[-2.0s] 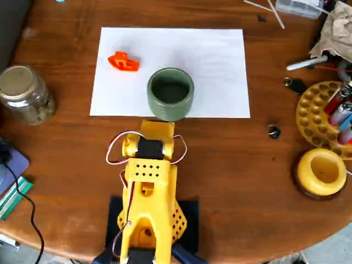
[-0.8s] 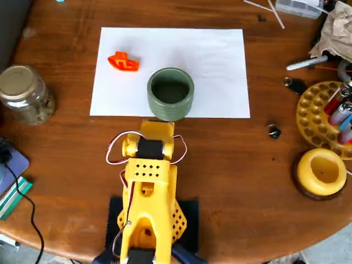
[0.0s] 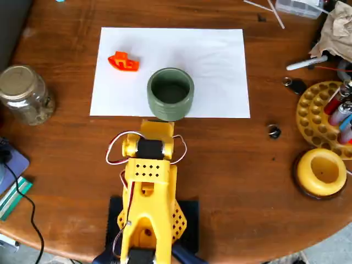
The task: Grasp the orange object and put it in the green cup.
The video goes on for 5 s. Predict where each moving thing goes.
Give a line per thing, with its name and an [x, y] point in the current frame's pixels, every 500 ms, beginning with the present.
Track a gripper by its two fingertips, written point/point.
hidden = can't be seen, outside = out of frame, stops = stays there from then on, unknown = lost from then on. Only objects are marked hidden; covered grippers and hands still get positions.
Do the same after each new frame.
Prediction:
orange toy boat: [124, 62] [124, 62] [124, 62] [124, 62] [124, 62] [124, 62] [124, 62] [124, 62] [122, 61] [116, 55] [120, 53]
gripper: [160, 136]/[160, 136] [133, 90]/[133, 90] [110, 76]/[110, 76] [112, 63]/[112, 63] [110, 51]/[110, 51] [121, 50]/[121, 50] [119, 47]/[125, 46] [108, 50]/[126, 46] [107, 55]/[125, 51] [112, 58]/[112, 58] [112, 51]/[112, 51]

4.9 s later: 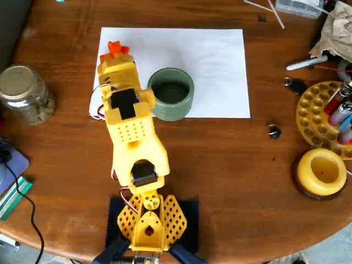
orange toy boat: [115, 53] [138, 54] [158, 60] [169, 74] [174, 88] [177, 90] stops
gripper: [111, 53]/[111, 53] [130, 48]/[130, 48] [155, 58]/[155, 58] [165, 72]/[165, 72] [163, 77]/[175, 77] [163, 77]/[164, 77] [148, 76]/[148, 76] [151, 116]/[151, 116] [152, 135]/[152, 135] stops

